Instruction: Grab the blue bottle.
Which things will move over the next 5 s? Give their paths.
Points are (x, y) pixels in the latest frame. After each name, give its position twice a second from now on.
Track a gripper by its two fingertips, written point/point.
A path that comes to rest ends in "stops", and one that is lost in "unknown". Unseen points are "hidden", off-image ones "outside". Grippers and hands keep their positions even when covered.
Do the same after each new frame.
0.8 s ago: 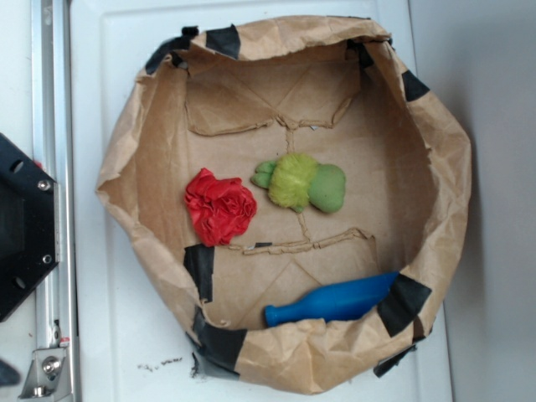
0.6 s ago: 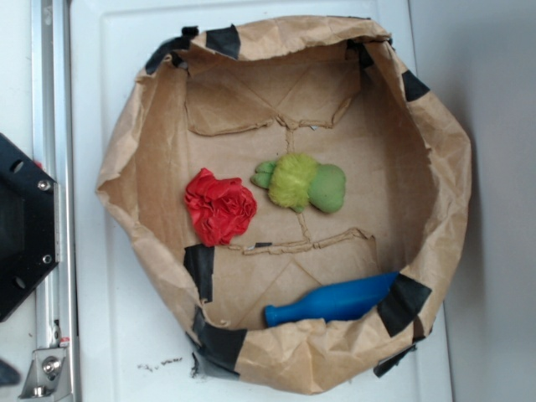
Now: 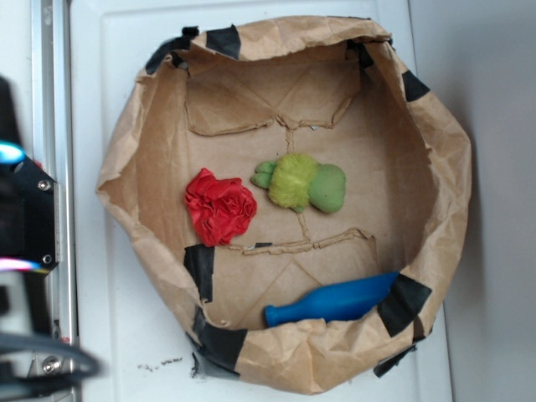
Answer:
robot's right gripper: (17, 169)/(25, 312) (288, 164)/(308, 286) (303, 118)/(281, 208) (339, 157)/(320, 243) (325, 237)/(290, 313) (322, 236)/(299, 319) (331, 227)/(315, 309) (331, 230)/(314, 311) (334, 243)/(312, 319) (328, 275)/(300, 348) (336, 283)/(319, 360)

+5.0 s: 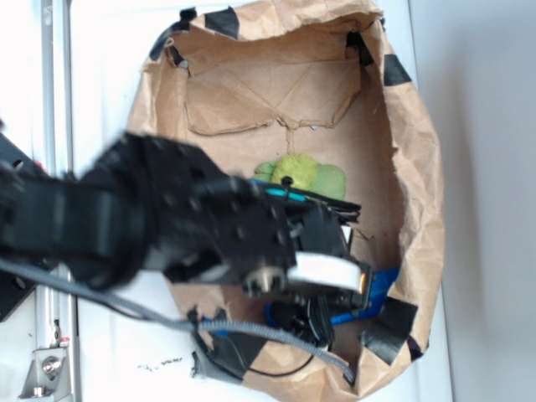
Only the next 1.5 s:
blue plastic bottle: (342, 301) (336, 291) (325, 262) (307, 203)
robot's right gripper: (336, 283)/(319, 360) (345, 285)/(332, 356) (332, 244)/(326, 310) (312, 185)/(298, 260)

